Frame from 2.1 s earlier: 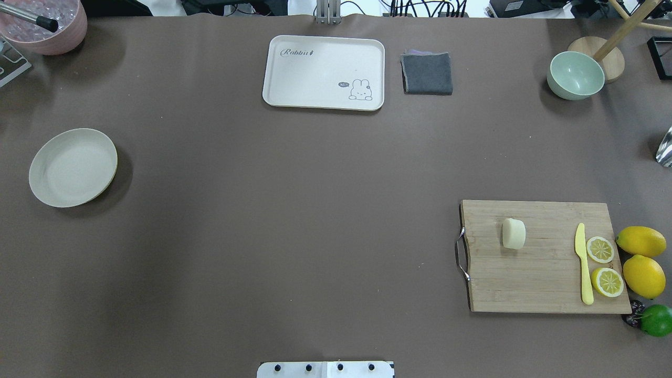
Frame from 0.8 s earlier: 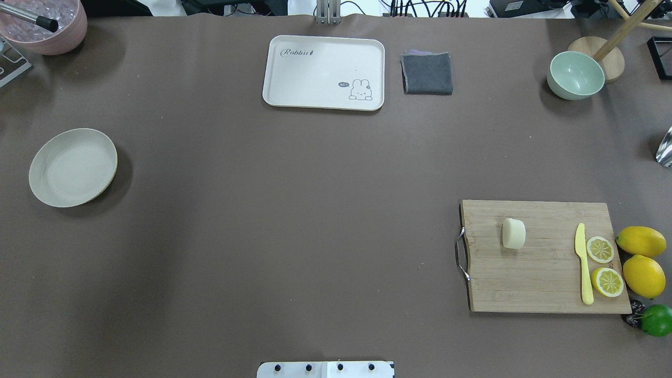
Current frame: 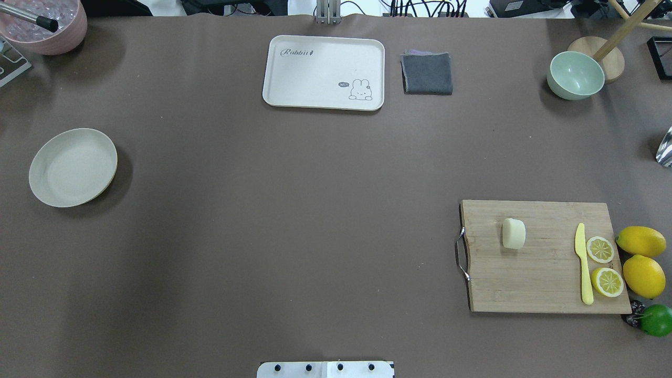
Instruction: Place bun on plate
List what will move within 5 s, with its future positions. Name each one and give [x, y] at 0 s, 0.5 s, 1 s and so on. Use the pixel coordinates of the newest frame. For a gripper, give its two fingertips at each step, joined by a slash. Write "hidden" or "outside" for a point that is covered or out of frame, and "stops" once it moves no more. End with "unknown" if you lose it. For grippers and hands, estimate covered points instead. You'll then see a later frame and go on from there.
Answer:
round cream plate: [72, 168] [72, 168] [72, 168] [72, 168] [72, 168] [72, 168] [72, 168] [72, 168] [72, 172] [71, 175] [83, 177]
robot's left gripper: outside outside outside outside outside outside/[17, 158] [3, 149]/[34, 161] [15, 154]/[42, 163] [23, 160]/[47, 168] [31, 165]/[45, 169] [40, 162]/[43, 162]

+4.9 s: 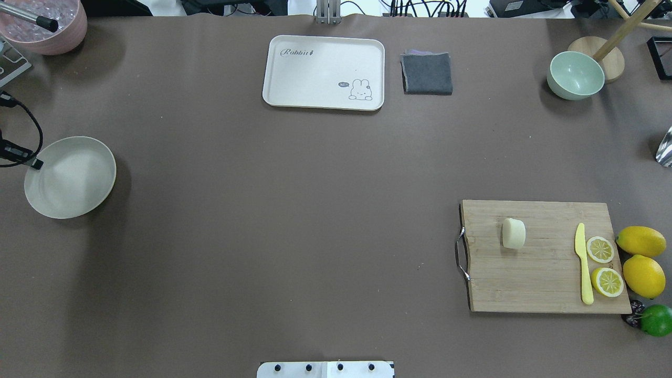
round cream plate: [70, 177] [155, 173] [249, 180] [295, 192] [325, 199] [331, 198] stops
pale steamed bun: [513, 233] [513, 233] [513, 233] [513, 233] [513, 233] [514, 233] [514, 234] [506, 228] [433, 188] [366, 188] [337, 200]
robot's left gripper: [38, 164]/[41, 165] [92, 152]/[93, 153] [212, 177]/[214, 177] [270, 194]/[271, 194] [284, 195]/[285, 195] [289, 196]/[290, 196] [283, 191]/[298, 190] [271, 185]/[305, 182] [222, 173]/[257, 169] [105, 166]/[141, 168] [72, 156]/[108, 159]
robot's right gripper: outside [643, 159]/outside [550, 179]/[593, 179] [505, 204]/[545, 205] [493, 219]/[532, 220] [496, 226]/[531, 227] [501, 231]/[523, 232] [497, 226]/[510, 226] [428, 181]/[440, 181] [351, 182]/[363, 180] [328, 198]/[342, 196]

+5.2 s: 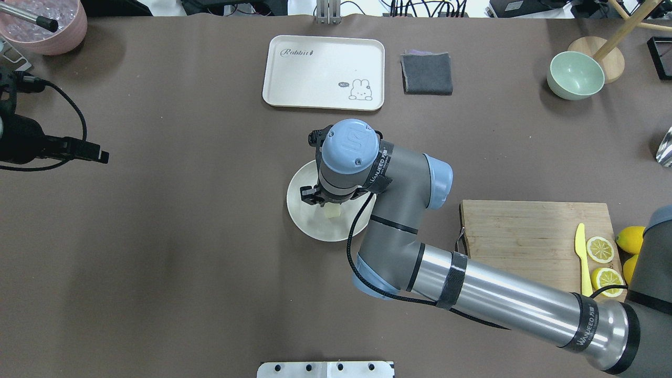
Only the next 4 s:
robot's left gripper: [70, 155]/[107, 158] [70, 155]/[106, 158] [60, 158]/[97, 160] outside/[29, 164] outside outside outside outside outside
robot's right gripper: [325, 201]/[340, 199] [314, 199]/[348, 195] [334, 179]/[374, 175] [466, 153]/[504, 144] [602, 139]/[637, 127] outside outside outside outside

